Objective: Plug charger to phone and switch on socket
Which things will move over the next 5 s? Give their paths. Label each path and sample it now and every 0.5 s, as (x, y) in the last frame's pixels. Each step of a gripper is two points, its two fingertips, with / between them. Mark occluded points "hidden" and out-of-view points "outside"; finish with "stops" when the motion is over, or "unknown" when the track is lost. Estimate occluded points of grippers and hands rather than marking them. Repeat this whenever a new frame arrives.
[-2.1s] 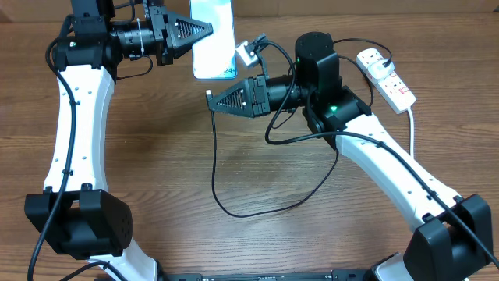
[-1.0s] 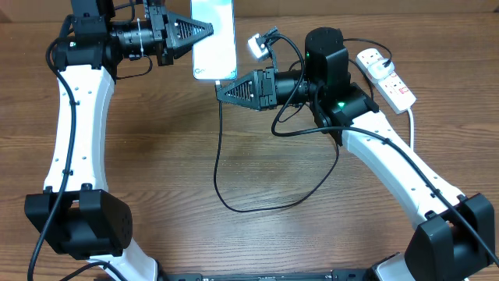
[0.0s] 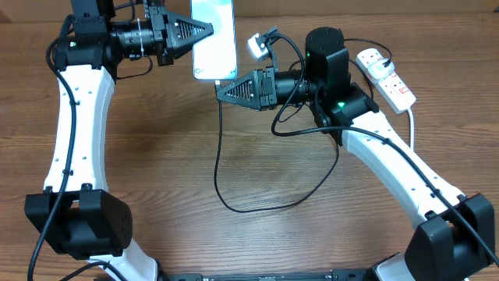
Galaxy smartphone: (214, 36) (214, 36) (214, 36) (214, 37) (214, 37) (213, 40) (214, 43) (213, 47) (204, 60) (232, 92) (240, 98)
black charger cable plug: (218, 89) (217, 88) (216, 88) (216, 87) (216, 87) (217, 89) (219, 92) (221, 96) (215, 103) (234, 127) (240, 132)
robot's left gripper: (211, 32)/(211, 32) (211, 32)/(211, 32) (211, 32)/(211, 32) (211, 32)/(211, 32) (211, 32)/(211, 32) (212, 41)/(212, 41) (212, 41)/(212, 41) (214, 43)/(214, 42) (200, 62)/(200, 62) (231, 92)/(231, 92) (243, 95)/(243, 95)
robot's right gripper: (220, 96)/(220, 96) (219, 95)/(219, 95) (219, 94)/(219, 94) (218, 92)/(218, 92) (217, 91)/(217, 91) (220, 96)/(220, 96) (220, 95)/(220, 95) (220, 84)/(227, 90) (229, 99)/(248, 112) (241, 120)/(266, 129) (243, 120)/(269, 128)

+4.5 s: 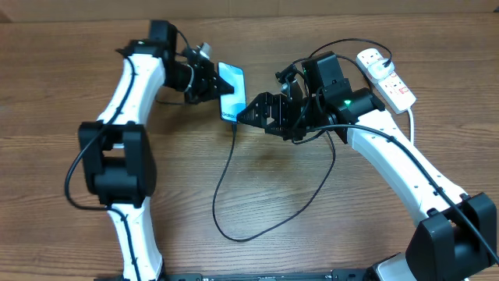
Galaxy smartphone: (232, 92) (240, 98) (247, 104) (255, 110) (253, 110) stops
black charger cable plug: (234, 127) (240, 132) (246, 137) (253, 142) (249, 142) stops
robot's left gripper: (231, 92)/(231, 92) (243, 95)/(243, 95) (255, 98)/(255, 98) (254, 108)/(255, 108) (246, 109)/(251, 107) (236, 110)/(246, 107) (214, 105)/(228, 104) (176, 42)/(218, 41) (173, 49)/(215, 48) stops
robot's right gripper: (241, 120)/(266, 129) (243, 120)/(269, 128) (247, 122)/(275, 130) (264, 114)/(291, 126) (281, 114)/(311, 128) (299, 114)/(331, 130) (319, 112)/(350, 131) (391, 86)/(421, 111) (428, 64)/(462, 87) (419, 54)/(455, 71) (409, 73)/(441, 88)

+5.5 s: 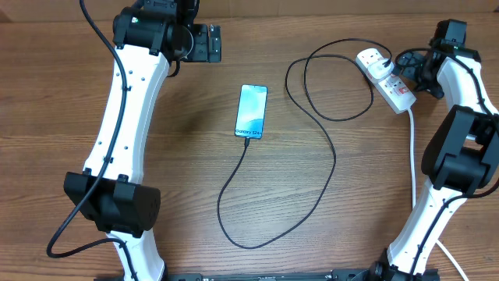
robot's right gripper: (399, 70)/(429, 86) (396, 73)/(425, 90) (395, 74)/(424, 91) (394, 75)/(422, 92) (397, 72)/(425, 91) (407, 64)/(436, 83) (402, 70)/(430, 89) (399, 73)/(426, 92) (396, 73)/(422, 92) (395, 75)/(420, 95) (392, 79)/(418, 99)

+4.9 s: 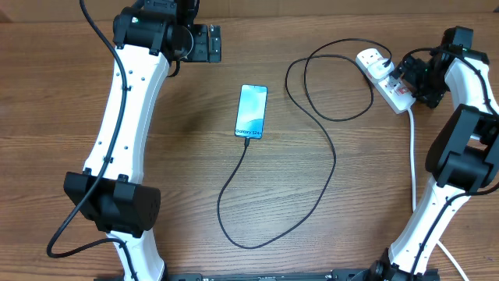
robot's right gripper: (392, 78)/(417, 98) (421, 74)/(449, 99) (432, 85)/(468, 116) (433, 132)/(477, 163) (403, 170)/(442, 198) (405, 171)/(448, 196) (387, 166)/(433, 172) (359, 162)/(398, 160) (349, 162)/(388, 155) (346, 164)/(386, 154) (345, 164)/(386, 154)

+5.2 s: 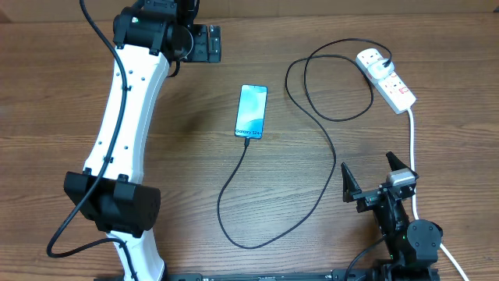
robot's left gripper: (172, 50)/(214, 49) (172, 50)/(214, 49) (162, 49)/(205, 48) (152, 63)/(197, 62) (142, 88)/(189, 87) (140, 124)/(185, 122) (139, 135)/(183, 133) (131, 147)/(176, 144) (121, 151)/(165, 147) (120, 149)/(164, 146) (119, 156)/(163, 153)

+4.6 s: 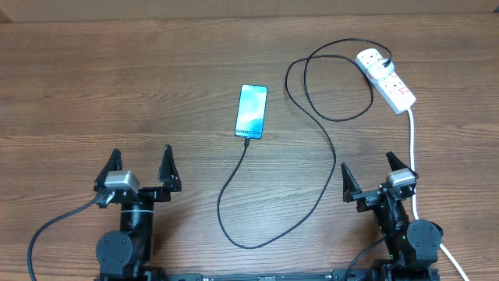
robot's left gripper: (120, 150)/(164, 147) (118, 157)/(162, 153) (128, 167)/(169, 162) stops
robot's right gripper: (345, 164)/(387, 153) (345, 164)/(387, 153) (345, 164)/(387, 153) (345, 164)/(387, 153) (345, 164)/(387, 153) (345, 164)/(387, 153) (352, 160)/(392, 155) (355, 159)/(395, 156) stops

